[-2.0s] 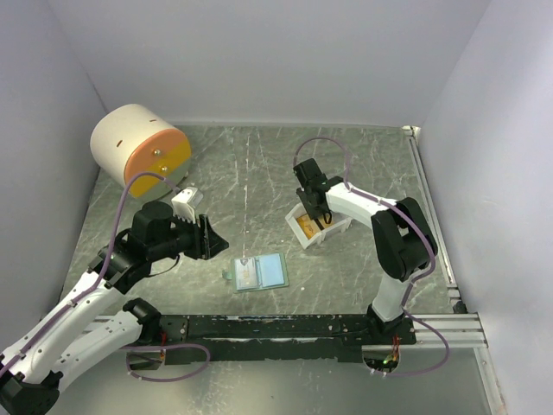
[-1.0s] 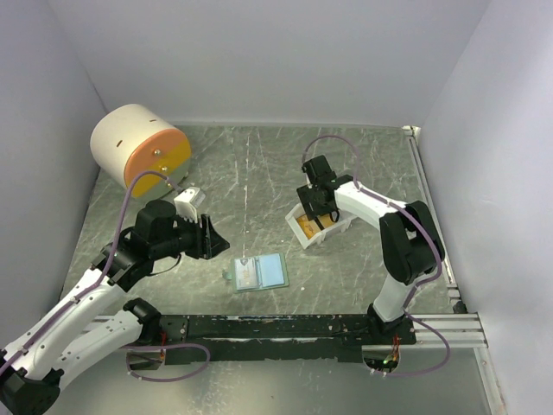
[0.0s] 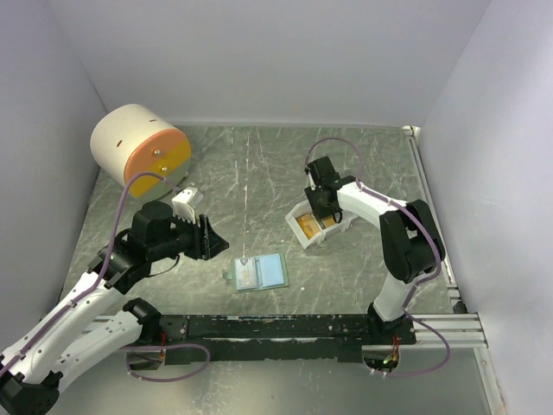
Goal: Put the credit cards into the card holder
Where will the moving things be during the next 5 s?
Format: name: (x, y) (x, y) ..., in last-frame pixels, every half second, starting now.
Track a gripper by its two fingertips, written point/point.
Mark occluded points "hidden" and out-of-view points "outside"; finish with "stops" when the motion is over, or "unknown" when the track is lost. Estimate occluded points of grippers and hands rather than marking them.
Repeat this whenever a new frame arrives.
orange credit card with black stripe: (327, 220) (327, 219) (327, 218) (327, 216) (320, 203) (285, 216) (274, 221) (274, 224) stops
robot's left gripper: (218, 241)/(229, 244) (218, 241)/(229, 244) (219, 241)/(229, 244) (218, 240)/(228, 243) (221, 241)/(230, 243) (246, 237)/(253, 237) (263, 235)/(268, 234) (266, 237)/(267, 236) stops
robot's right gripper: (320, 216)/(330, 213) (325, 210)/(326, 210) (324, 210)/(325, 210) (327, 204)/(328, 203) (321, 194)/(322, 194) (293, 207)/(293, 207) (283, 213)/(283, 213) (282, 215)/(282, 215) (281, 219)/(281, 219) (275, 228)/(276, 228) (274, 230)/(274, 231)

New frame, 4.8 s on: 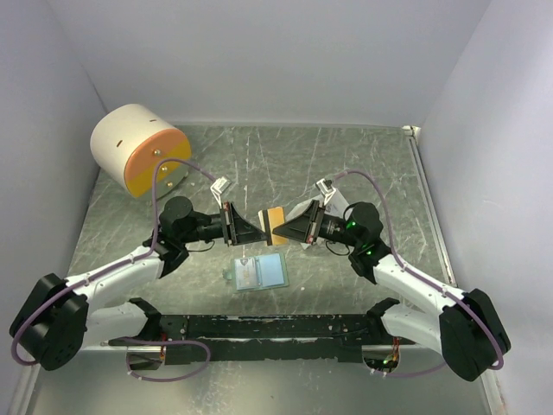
orange credit card with black stripe: (272, 226) (269, 230) (268, 232) (267, 234) (263, 243) (257, 253) (252, 264) (251, 268) stops
robot's left gripper: (268, 237)/(268, 237) (263, 241)/(264, 241) (264, 245)/(265, 244) (265, 245)/(265, 245) (258, 248)/(258, 248) (252, 259)/(252, 259) (246, 271)/(246, 271) (246, 276)/(246, 276) stops
robot's right gripper: (274, 230)/(274, 230) (274, 229)/(274, 230) (274, 230)/(274, 230) (274, 231)/(274, 231) (281, 222)/(281, 222) (301, 194)/(302, 195) (328, 215)/(329, 215) (331, 220)/(337, 219) (318, 219)/(329, 218) (283, 254)/(293, 253) (278, 266)/(286, 265)

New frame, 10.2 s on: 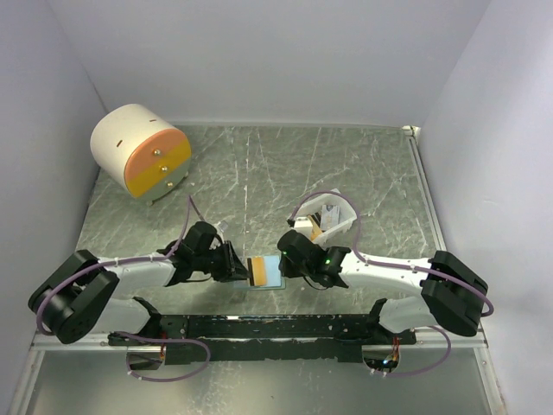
orange credit card with black stripe: (257, 271) (258, 271) (259, 271) (261, 270) (263, 270) (264, 271) (265, 271) (266, 271) stops
robot's left gripper: (247, 277)/(250, 275) (246, 274)/(253, 271) (247, 272)/(255, 269) (252, 270)/(258, 267) (257, 270)/(263, 267) (256, 266)/(263, 263) (253, 271)/(260, 268) (255, 270)/(260, 269) (260, 270)/(261, 269) (256, 265)/(264, 263) (222, 263)/(236, 259)

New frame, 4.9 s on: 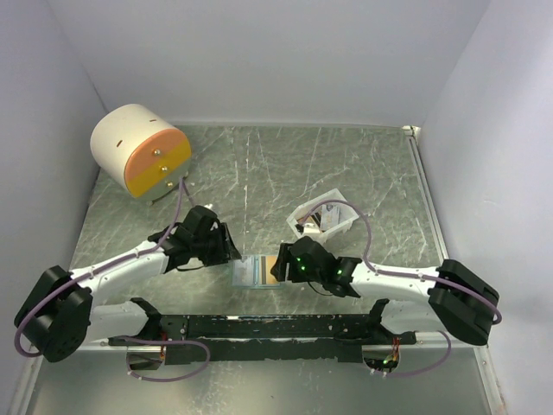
robot's left gripper: (227, 260)/(240, 256) (226, 270)/(230, 269) (230, 270)/(231, 270) (235, 272)/(236, 272) (234, 266)/(239, 264) (223, 267)/(225, 266) (230, 278)/(230, 278) (233, 275)/(233, 275) stops
robot's right gripper: (272, 270)/(289, 269) (265, 270)/(284, 270) (257, 269)/(273, 270) (245, 268)/(258, 268) (246, 274)/(251, 274) (250, 275)/(252, 274) (249, 274)/(252, 274) (249, 271)/(254, 271) (243, 275)/(248, 274) stops

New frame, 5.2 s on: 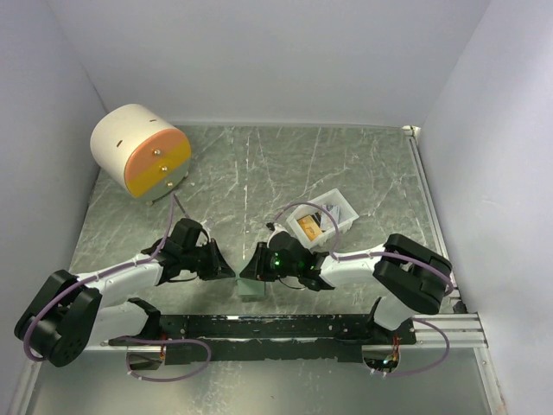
robot's left gripper: (233, 274)/(234, 274) (231, 268)/(238, 265) (234, 265)/(239, 263) (235, 267)/(238, 265) (235, 267)/(238, 265) (238, 261)/(240, 261) (242, 270)/(244, 269) (241, 271)/(243, 271) (241, 272)/(243, 271) (241, 270)/(243, 270) (245, 272)/(246, 271)

